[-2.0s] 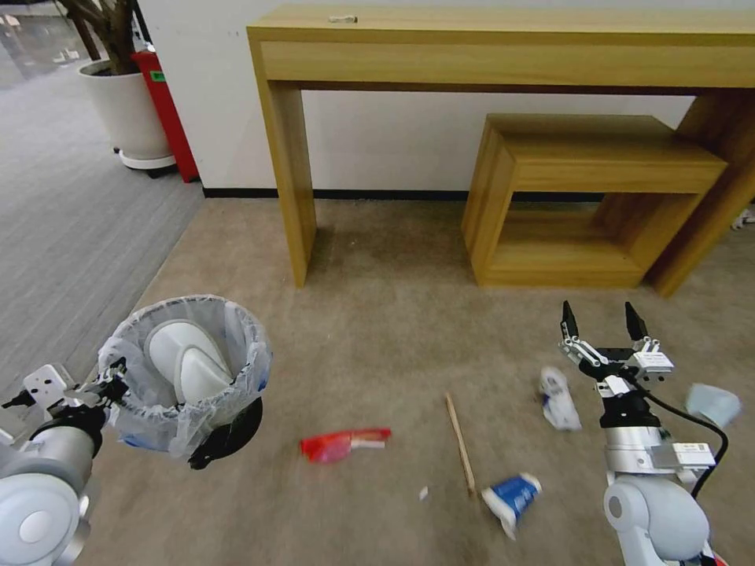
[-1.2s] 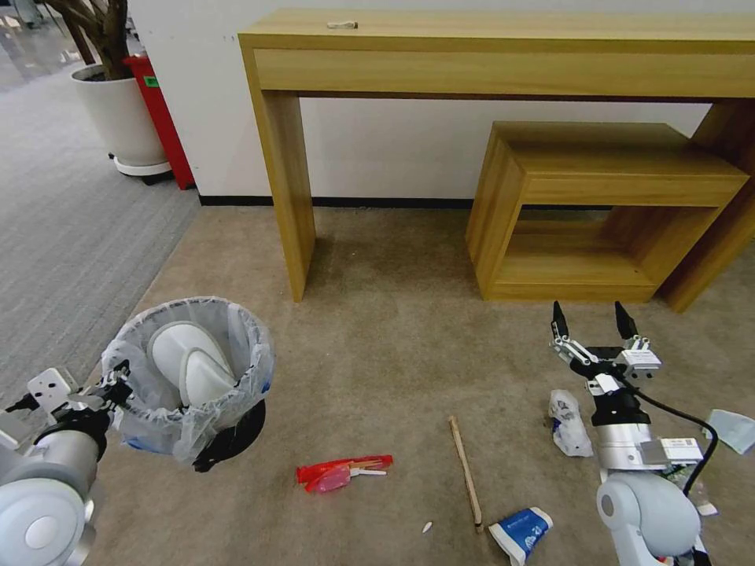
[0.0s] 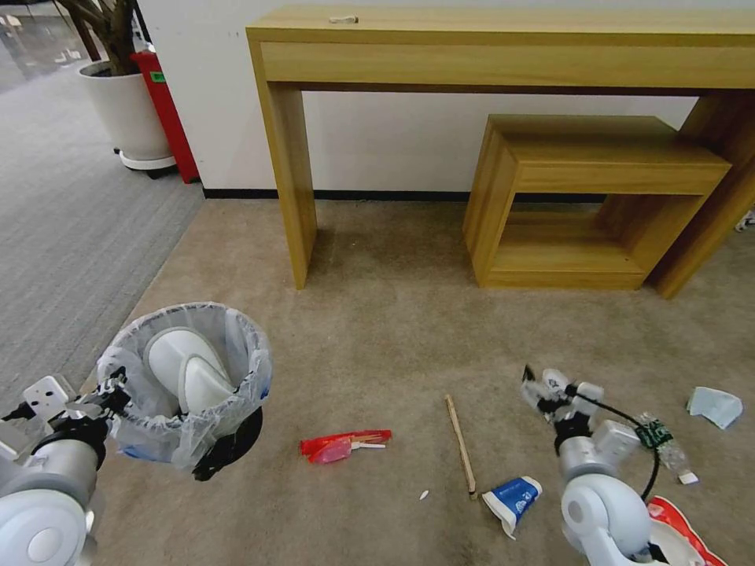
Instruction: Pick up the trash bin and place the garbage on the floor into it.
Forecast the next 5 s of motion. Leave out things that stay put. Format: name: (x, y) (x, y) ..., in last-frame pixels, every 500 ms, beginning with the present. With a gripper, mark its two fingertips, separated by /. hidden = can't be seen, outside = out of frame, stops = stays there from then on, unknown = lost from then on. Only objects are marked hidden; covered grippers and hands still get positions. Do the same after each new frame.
trash bin with plastic liner: (189, 384) (186, 384) (192, 386) (196, 390) (201, 392) (223, 401) (285, 411) (302, 410) (283, 399) (259, 387) (225, 383)
blue and white paper cup: (511, 502) (511, 502) (511, 502) (511, 499) (509, 482) (479, 403) (409, 299) (339, 310) (306, 328) (284, 341) (252, 341)
robot's left gripper: (122, 373)/(124, 372) (120, 371)/(122, 370) (127, 372)/(128, 371) (132, 375)/(134, 373) (132, 375)/(134, 374) (164, 387)/(166, 385) (233, 391)/(235, 390) (248, 387)/(249, 386) (247, 384)/(249, 383) (209, 372)/(211, 371) (165, 363)/(167, 362)
robot's right gripper: (574, 386)/(527, 369) (571, 472)/(520, 457) (555, 499)/(506, 491) (544, 505)/(509, 497) (531, 493)/(523, 491) (487, 393)/(487, 393) (423, 281)/(423, 281) (335, 312)/(335, 312) (340, 319)/(329, 331) (411, 293)/(379, 310) (562, 305)/(511, 309)

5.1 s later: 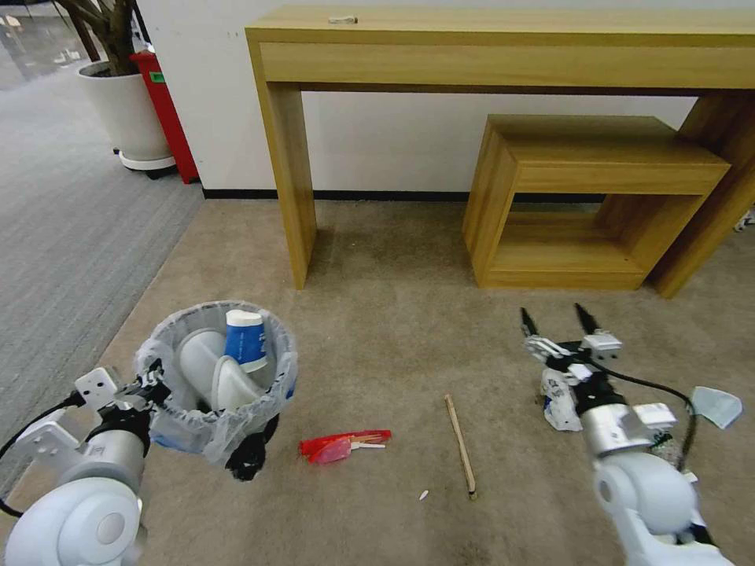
robot's right gripper: (582, 307)/(527, 311) (569, 318)/(515, 324) (510, 374)/(466, 376) (509, 419)/(469, 420) (491, 435)/(454, 434) (479, 436)/(455, 437) (472, 440)/(456, 441) (464, 442)/(458, 442) (452, 405)/(452, 405) (462, 425)/(447, 427) (470, 432)/(439, 436)

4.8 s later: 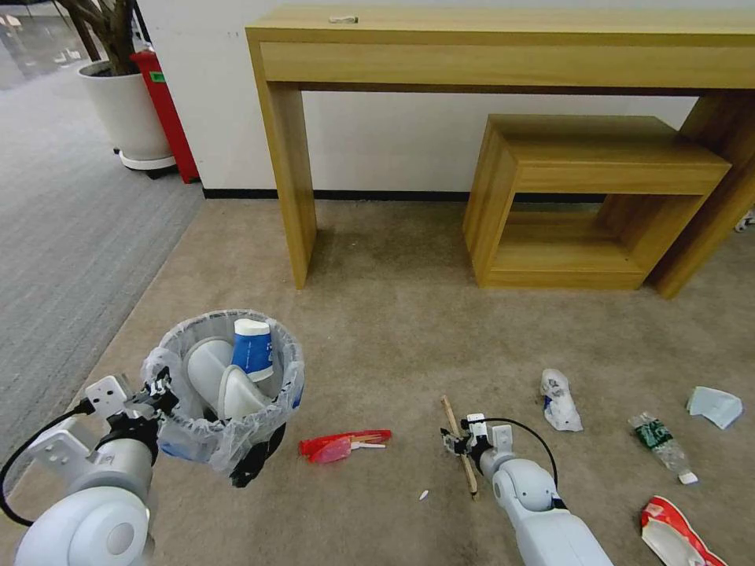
trash bin with plastic liner: (224, 392) (224, 392) (224, 392) (261, 398) (298, 405) (313, 406) (315, 402) (293, 389) (243, 372) (202, 368) (194, 371)
blue and white paper cup: (252, 350) (252, 350) (252, 350) (287, 358) (322, 366) (337, 367) (337, 363) (317, 348) (268, 331) (229, 327) (222, 328)
wooden stick: (460, 446) (460, 446) (458, 447) (426, 370) (395, 293) (371, 299) (353, 362) (325, 371) (277, 349) (238, 341) (232, 342)
robot's left gripper: (166, 373)/(168, 372) (165, 374)/(167, 373) (165, 374)/(167, 373) (168, 377)/(170, 376) (245, 387)/(246, 386) (258, 381)/(259, 380) (259, 379)/(261, 378) (245, 375)/(247, 374) (177, 352)/(179, 351) (135, 352)/(137, 351) (130, 358)/(132, 357)
robot's right gripper: (468, 430)/(441, 433) (465, 434)/(441, 437) (458, 439)/(454, 439) (448, 405)/(448, 405) (405, 262)/(405, 262) (349, 294)/(349, 294) (351, 310)/(346, 317) (386, 295)/(364, 316) (511, 298)/(468, 295) (541, 298)/(494, 298) (482, 320)/(442, 329)

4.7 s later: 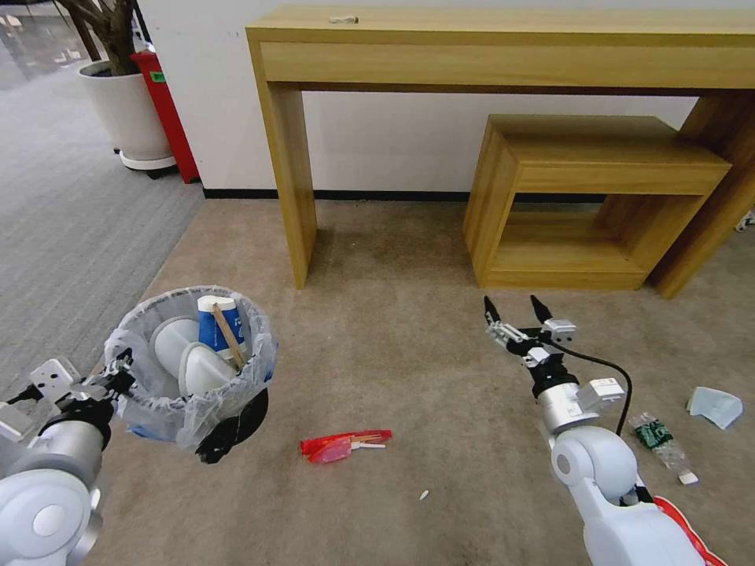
trash bin with plastic liner: (193, 369) (195, 372) (196, 374) (200, 374) (204, 373) (209, 371) (210, 371) (213, 376) (241, 389) (315, 402) (327, 400)
blue and white paper cup: (221, 327) (223, 330) (226, 333) (229, 333) (233, 331) (237, 329) (239, 329) (241, 334) (264, 349) (337, 363) (348, 362)
wooden stick: (230, 341) (233, 343) (236, 346) (240, 346) (244, 344) (249, 343) (250, 344) (252, 349) (277, 364) (353, 379) (365, 378)
red plastic wrapper: (343, 446) (343, 446) (343, 446) (343, 446) (343, 446) (343, 446) (347, 433) (361, 412) (392, 369) (353, 284) (328, 291)
robot's left gripper: (128, 355)/(130, 354) (134, 360)/(136, 359) (135, 360)/(137, 359) (133, 358)/(135, 357) (139, 358)/(140, 356) (145, 356)/(146, 355) (146, 354)/(148, 353) (149, 356)/(151, 355) (182, 371)/(184, 370) (272, 382)/(273, 381) (270, 372)/(272, 371)
robot's right gripper: (530, 299)/(484, 301) (452, 334)/(416, 353) (382, 392)/(368, 430) (364, 406)/(357, 446) (366, 416)/(358, 456) (368, 429)/(364, 451) (374, 434)/(372, 441) (379, 428)/(379, 429) (420, 398)/(420, 399) (366, 299)/(366, 300) (330, 333)/(330, 334)

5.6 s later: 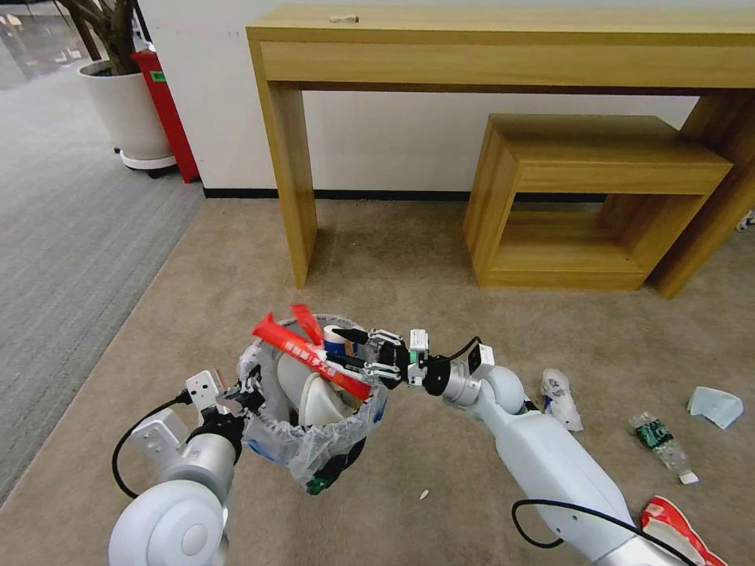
trash bin with plastic liner: (314, 396) (308, 395) (268, 383) (240, 379) (231, 375) (232, 374) (234, 374) (233, 372) (232, 372) (228, 371) (224, 369)
blue and white paper cup: (339, 356) (334, 355) (295, 344) (268, 340) (260, 336) (261, 334) (262, 334) (261, 333) (260, 333) (257, 331) (254, 329)
wooden stick: (356, 373) (349, 370) (310, 358) (283, 354) (277, 351) (277, 350) (277, 349) (276, 348) (280, 345) stops
red plastic wrapper: (309, 350) (307, 348) (265, 338) (237, 335) (230, 330) (230, 329) (232, 329) (231, 328) (229, 327) (225, 326) (219, 324)
orange snack bag: hidden hidden hidden hidden hidden hidden hidden (611, 436) (593, 425) (582, 417) (586, 428)
robot's left gripper: (257, 371)/(259, 370) (251, 370)/(253, 369) (208, 361)/(210, 360) (182, 363)/(184, 362) (173, 358)/(175, 357) (176, 358)/(178, 357) (177, 357)/(178, 356) (175, 356)/(177, 355) (174, 356)/(176, 355) (172, 355)/(174, 354) (164, 354)/(166, 353)
robot's right gripper: (338, 333)/(333, 357) (366, 302)/(352, 348) (552, 240)/(502, 249) (693, 309)/(621, 304) (753, 300)/(667, 294) (753, 295)/(666, 290) (742, 294)/(659, 289) (733, 296)/(652, 291) stops

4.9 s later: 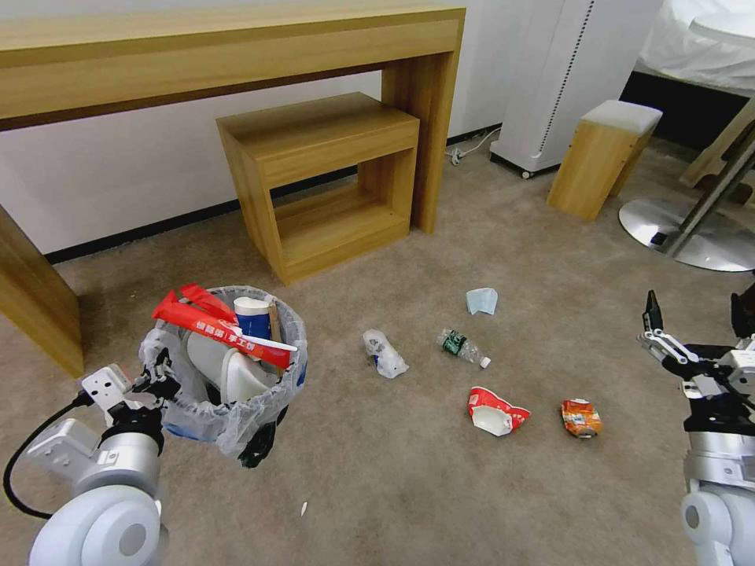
orange snack bag: (582, 417) (605, 472) (624, 514) (622, 510) stops
robot's right gripper: (736, 299)/(652, 295) (733, 303)/(651, 299) (715, 306)/(636, 303) (695, 327)/(621, 326) (659, 446)/(602, 420) (650, 480)/(593, 470) (574, 481)/(548, 517) (629, 491)/(633, 545) (618, 503)/(627, 554) (620, 514)/(625, 545) (612, 495)/(615, 521)

